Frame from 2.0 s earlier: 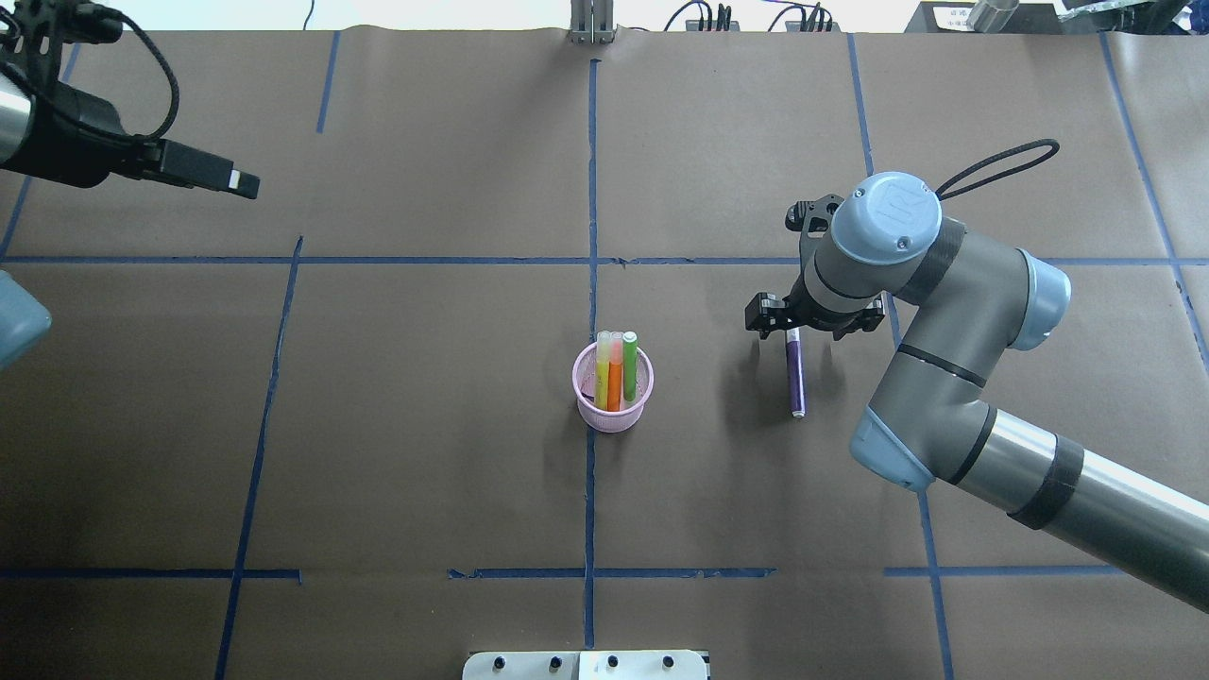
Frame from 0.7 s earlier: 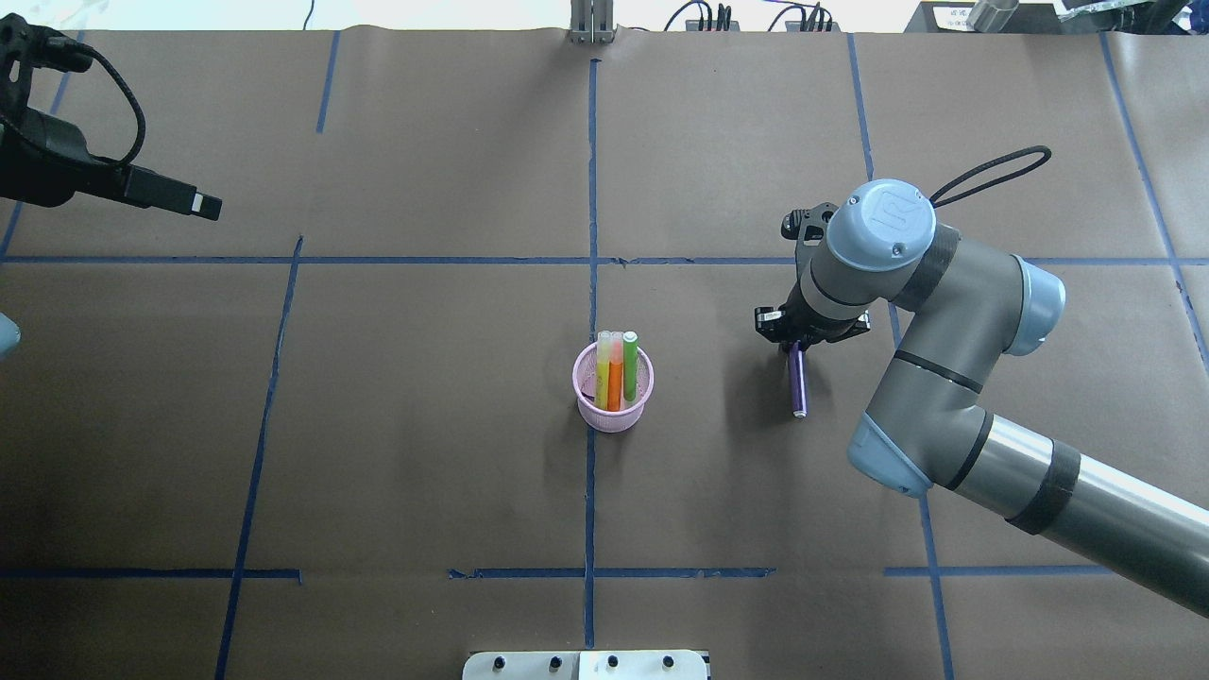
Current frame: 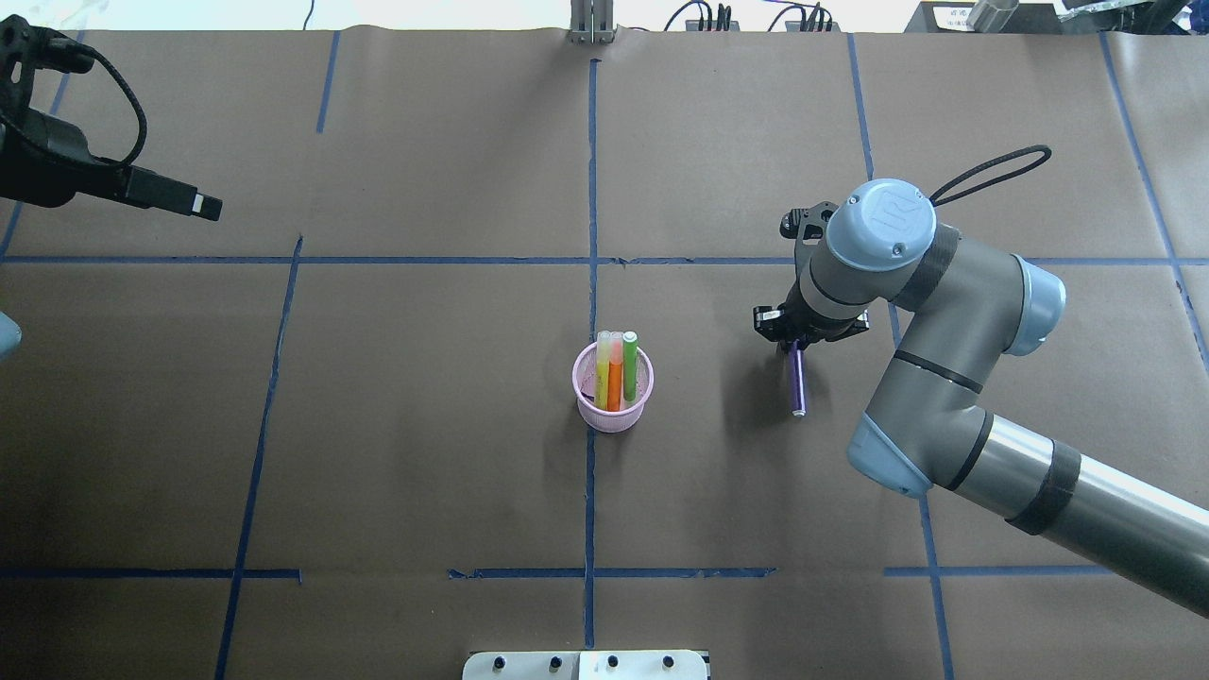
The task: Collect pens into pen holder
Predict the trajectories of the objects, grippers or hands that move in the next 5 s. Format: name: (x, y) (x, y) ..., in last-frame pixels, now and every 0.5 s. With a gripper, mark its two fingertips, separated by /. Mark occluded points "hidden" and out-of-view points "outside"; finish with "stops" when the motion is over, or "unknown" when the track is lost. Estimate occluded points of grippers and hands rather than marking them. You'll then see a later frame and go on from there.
purple highlighter pen: (795, 372) (749, 271) (686, 257) (635, 277) (615, 306) (598, 327) (593, 350) hidden (595, 378) stops
robot's left gripper: (154, 195)/(213, 209) (121, 193)/(184, 208) (111, 194)/(176, 211) (107, 199)/(170, 217) (104, 204)/(167, 222) (103, 207)/(166, 224) (103, 209)/(165, 227) (103, 209)/(165, 227) (88, 201)/(151, 220) (7, 182)/(76, 202) outside
robot's right gripper: (771, 319)/(784, 319) (738, 244)/(753, 244) (673, 203)/(689, 202) (617, 250)/(632, 246) (593, 281)/(608, 276) (585, 297)/(600, 292) (579, 328)/(593, 322) (554, 335)/(603, 317) (565, 329)/(642, 294) (707, 270)/(781, 240) (920, 196)/(985, 180)

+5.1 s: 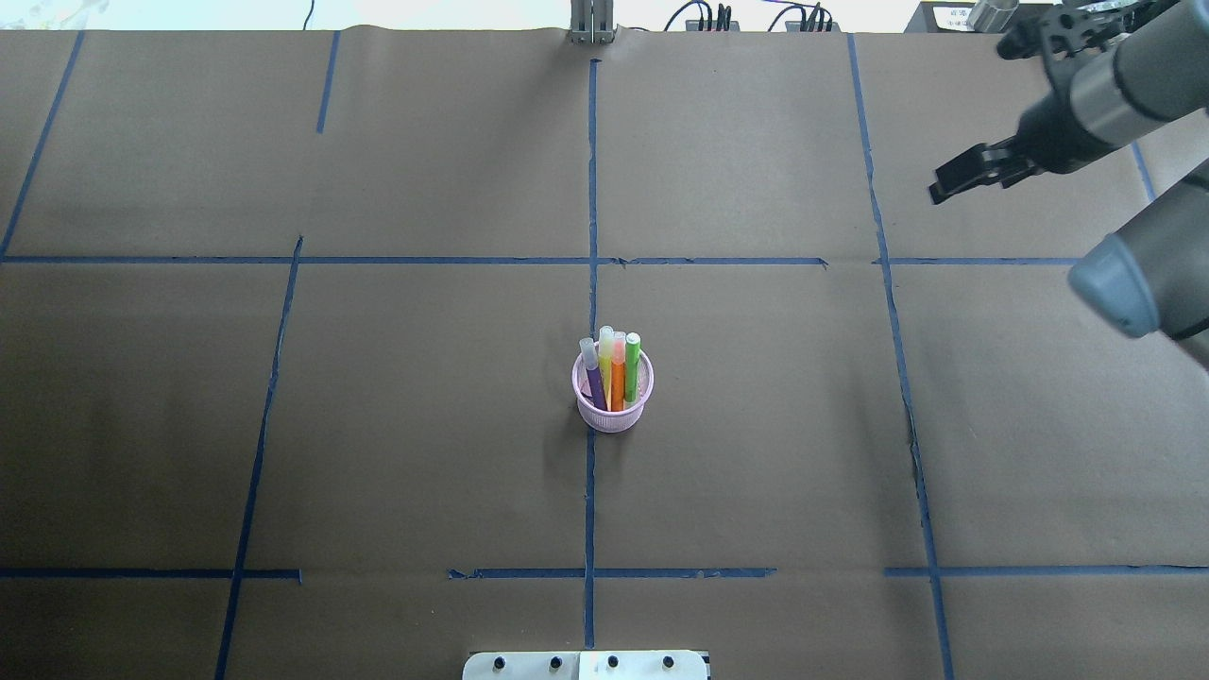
robot's right gripper: (942, 192)/(1006, 176) (1116, 179)/(1175, 167) outside outside outside outside outside outside outside outside outside

